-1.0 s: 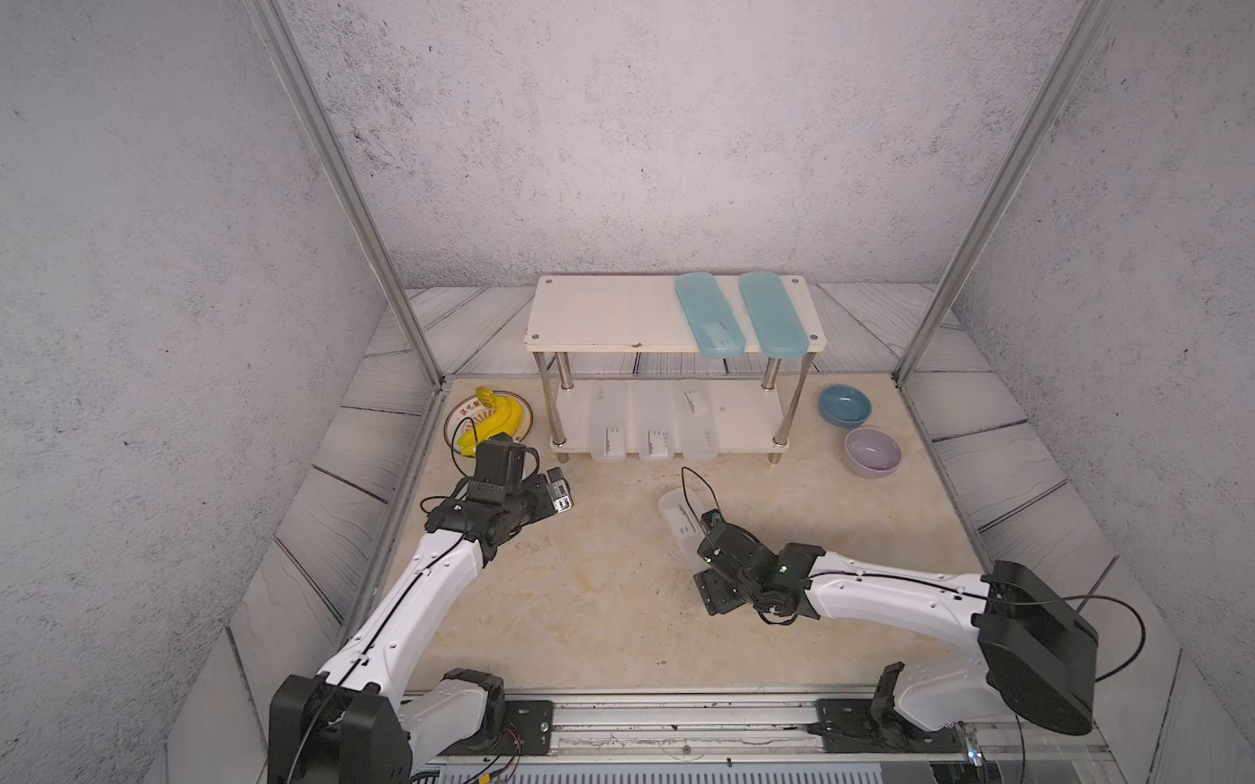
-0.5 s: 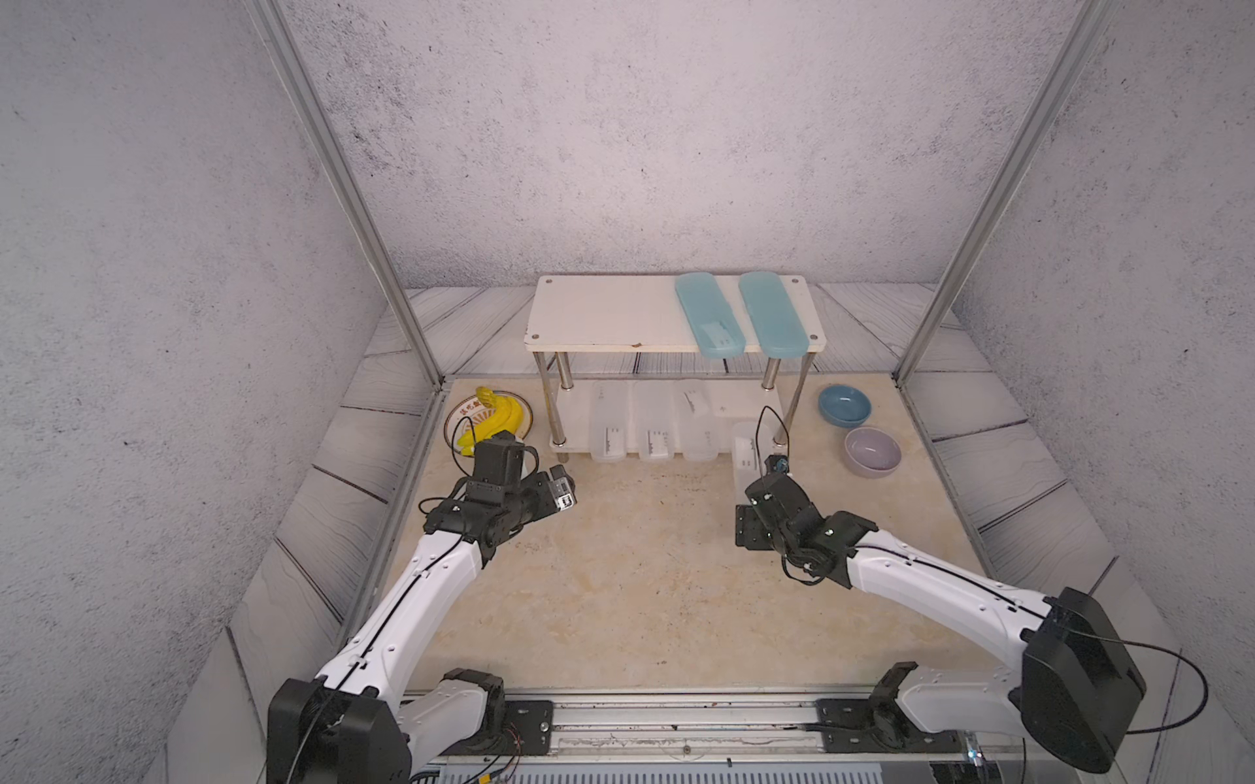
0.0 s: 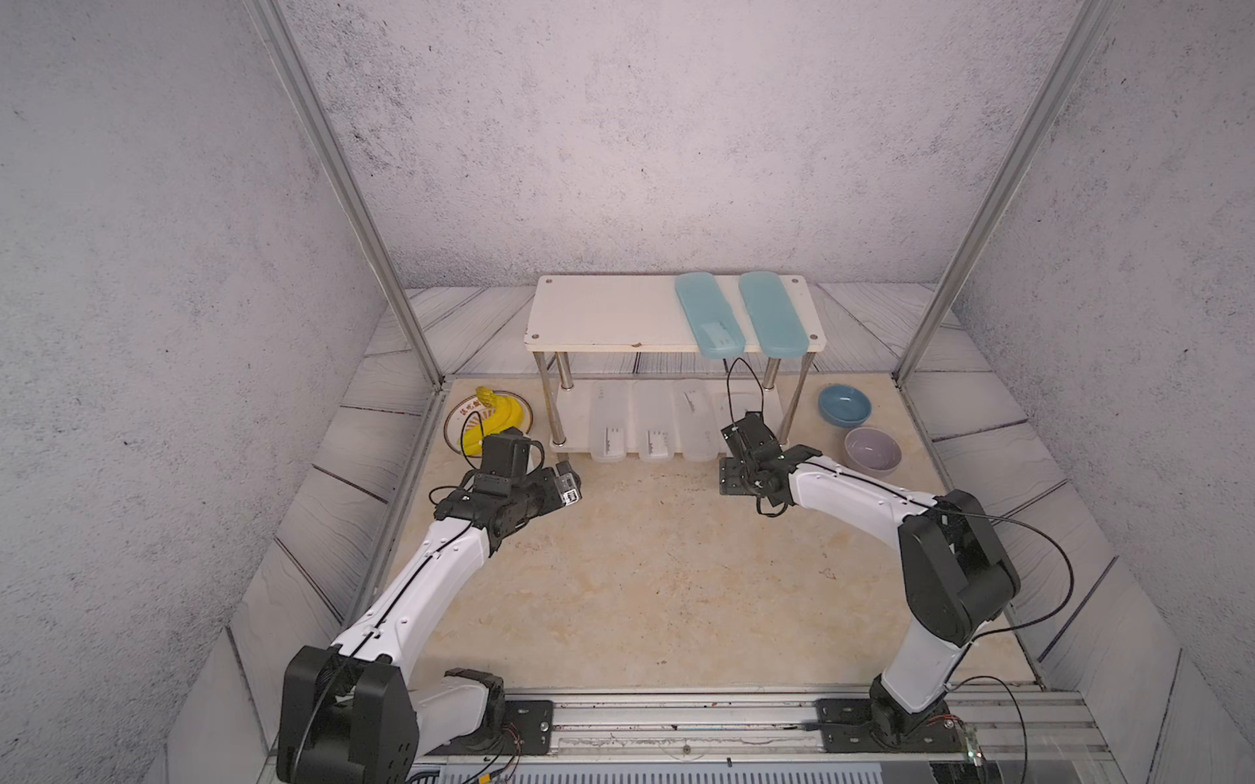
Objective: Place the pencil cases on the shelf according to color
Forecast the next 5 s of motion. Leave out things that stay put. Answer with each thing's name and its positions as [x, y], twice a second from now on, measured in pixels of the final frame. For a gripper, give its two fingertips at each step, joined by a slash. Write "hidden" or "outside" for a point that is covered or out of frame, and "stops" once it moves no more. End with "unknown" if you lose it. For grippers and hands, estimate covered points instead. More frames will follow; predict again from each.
robot's right gripper: [727, 476]/[765, 476] [727, 470]/[764, 468] [724, 469]/[770, 467] [732, 486]/[779, 486] [752, 502]/[800, 504] [771, 520]/[820, 526] [768, 523]/[798, 530] [760, 499]/[769, 502] [761, 490]/[767, 493] [755, 474]/[761, 477] [756, 468]/[761, 471]

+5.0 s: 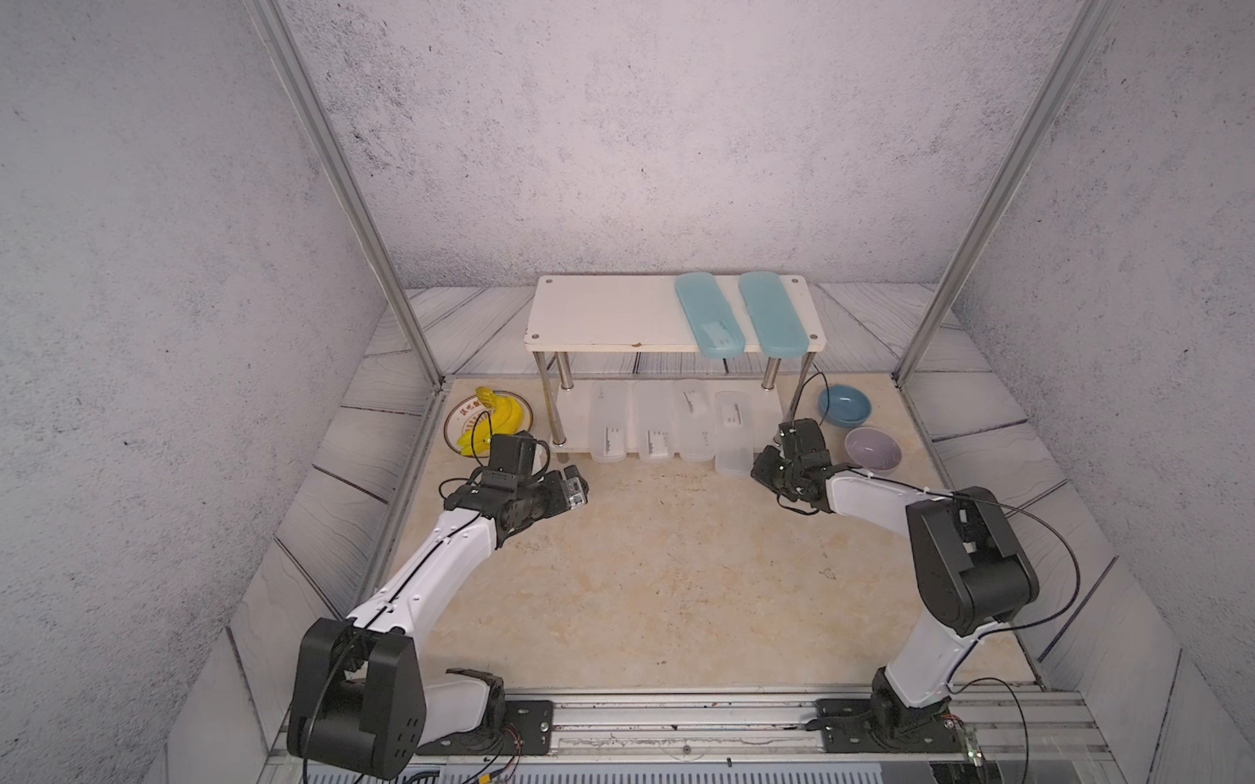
robot's left gripper: [546, 504]/[588, 485] [547, 504]/[589, 486] [547, 503]/[589, 484] [547, 502]/[589, 484] [540, 495]/[582, 476] [506, 475]/[554, 461] [471, 468]/[520, 457] [465, 461]/[515, 455] [472, 477]/[521, 472] [473, 469]/[521, 465] [486, 491]/[533, 489]
robot's right gripper: [756, 468]/[761, 471] [752, 489]/[757, 492] [733, 470]/[737, 474] [730, 453]/[734, 457] [730, 430]/[762, 449] [785, 452]/[833, 472] [853, 456]/[909, 470] [839, 478]/[890, 488] [826, 478]/[876, 484] stops

